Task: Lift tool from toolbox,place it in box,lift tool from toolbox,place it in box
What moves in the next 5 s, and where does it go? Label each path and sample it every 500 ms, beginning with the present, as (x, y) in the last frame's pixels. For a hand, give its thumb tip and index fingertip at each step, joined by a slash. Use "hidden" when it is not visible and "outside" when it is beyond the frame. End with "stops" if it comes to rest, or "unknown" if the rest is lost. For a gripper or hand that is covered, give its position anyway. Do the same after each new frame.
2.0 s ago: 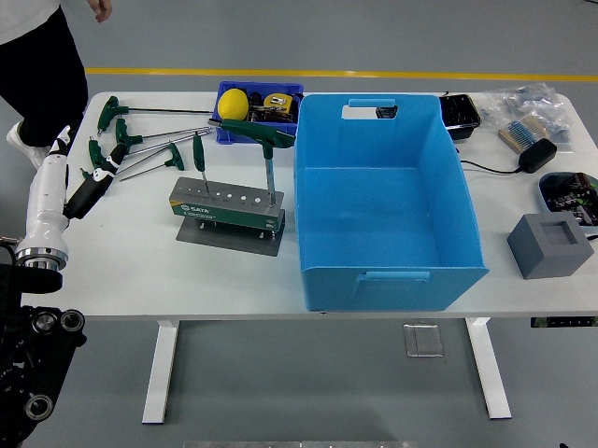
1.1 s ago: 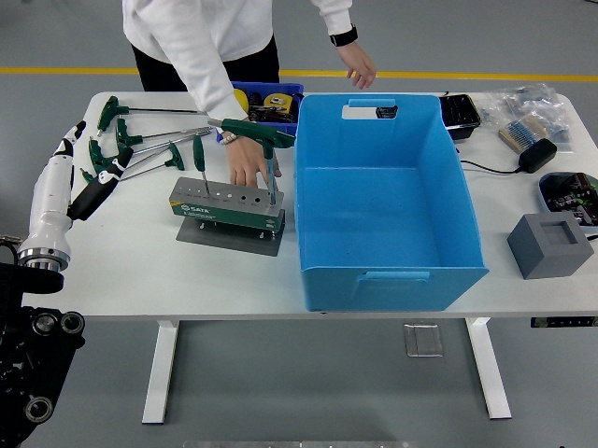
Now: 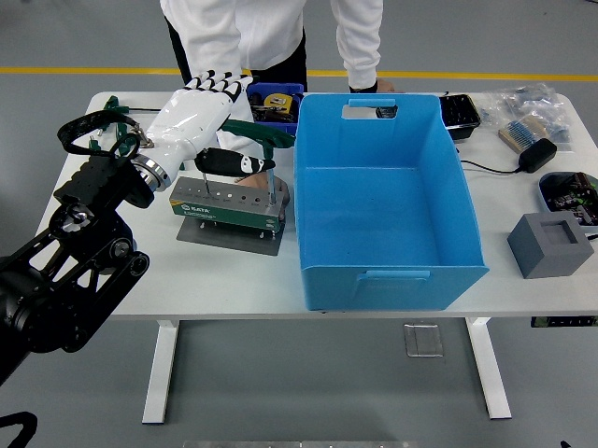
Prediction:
large green T-handle hex key: (263, 149) (263, 149) (263, 149) (263, 149) (264, 149) (265, 150) (263, 148) (268, 138) (277, 122) (294, 89) (374, 140)
left robot hand: (274, 164)/(258, 78) (295, 172)/(289, 91) (292, 164)/(275, 105) (290, 167)/(270, 115) (293, 164)/(269, 118) (290, 166)/(264, 122) (290, 164)/(261, 122) (297, 146)/(264, 108) (296, 127)/(273, 88) (310, 91)/(291, 48) (388, 146)/(378, 96)
human hand on the left: (283, 191)/(272, 207) (283, 191)/(272, 207) (283, 191)/(272, 207) (283, 191)/(272, 207) (283, 191)/(272, 207) (283, 191)/(272, 207) (283, 191)/(272, 207) (283, 193)/(272, 207) (284, 195)/(273, 206) (287, 200)/(276, 204) (252, 187)/(241, 200)

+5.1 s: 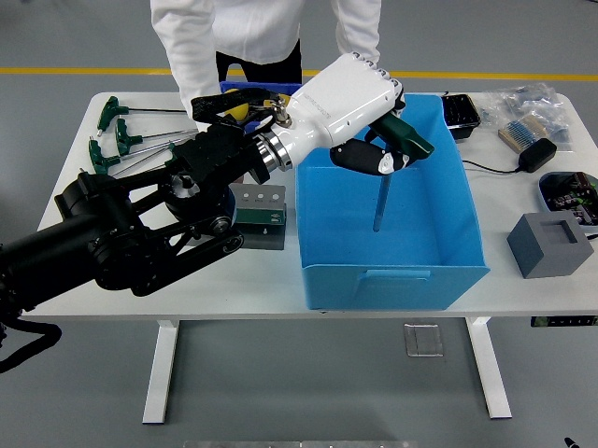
large green T-handle hex key: (393, 155) (393, 213) (326, 211) (362, 194) stops
small green T-handle hex key: hidden (201, 163) (199, 162) hidden (201, 167) (201, 167) hidden hidden (201, 175) (198, 175) (191, 174)
grey and green SATA tool rack: (231, 214) (230, 214) (230, 214) (230, 214) (230, 214) (230, 214) (230, 218) (230, 224) (230, 224) (228, 224) (222, 224)
left robot hand: (406, 161)/(399, 110) (407, 220)/(406, 179) (412, 212)/(420, 164) (392, 188)/(401, 132) (286, 122)/(255, 83) (246, 205)/(247, 162) (240, 220)/(243, 183) (226, 222)/(225, 189) (218, 223)/(210, 193) (210, 221)/(198, 192) (206, 218)/(190, 191)
human hand on the left: (243, 184)/(232, 200) (232, 184)/(213, 198) outside (240, 184)/(221, 199) (240, 184)/(221, 199) (240, 184)/(221, 199) (241, 188)/(223, 202) (242, 192)/(224, 206) (243, 192)/(224, 206) (241, 192)/(224, 206) (235, 190)/(221, 202)

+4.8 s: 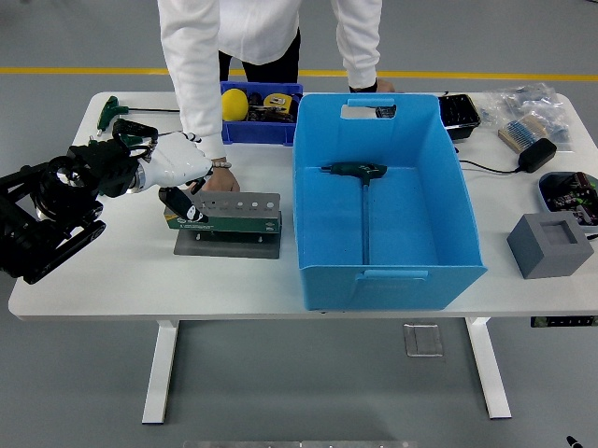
small green T-handle hex key: (193, 175) (188, 174) (187, 171) (190, 165) (201, 150) (232, 118) (322, 143) (350, 186) (390, 173) (380, 218) (378, 228)
left robot hand: (206, 219)/(193, 191) (205, 216)/(185, 189) (205, 210)/(182, 184) (208, 196)/(184, 169) (221, 173)/(194, 148) (254, 136)/(222, 110) (348, 161)/(310, 133) (377, 204)/(342, 176) (383, 210)/(386, 155) (365, 147)/(359, 76) (167, 53)/(152, 14)
human hand on the left: (239, 192)/(223, 204) (229, 188)/(218, 199) (219, 172)/(204, 180) (181, 97)/(166, 98) (149, 7)/(140, 7) outside (9, 71)/(2, 77) outside outside outside outside
human hand on the right: (376, 97)/(398, 96) (376, 97)/(398, 96) (376, 97)/(400, 95) (370, 93)/(390, 93) (319, 72)/(325, 80) (182, 49)/(190, 50) outside outside outside outside outside

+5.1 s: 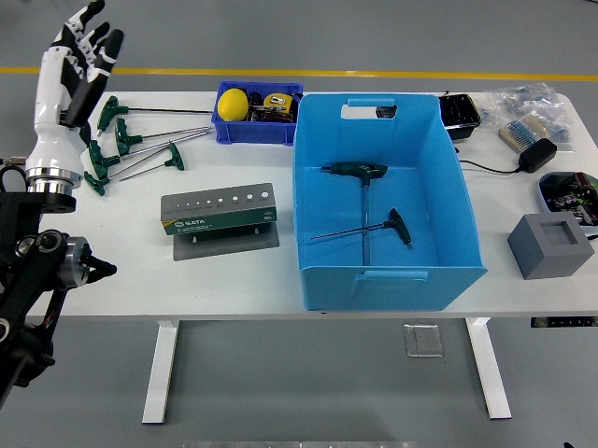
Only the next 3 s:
left robot hand: (119, 33)/(101, 3) (32, 91)/(69, 89) (36, 82)/(77, 81) (34, 84)/(72, 87) (24, 88)/(63, 91) (11, 84)/(52, 88) (5, 87)/(47, 91)

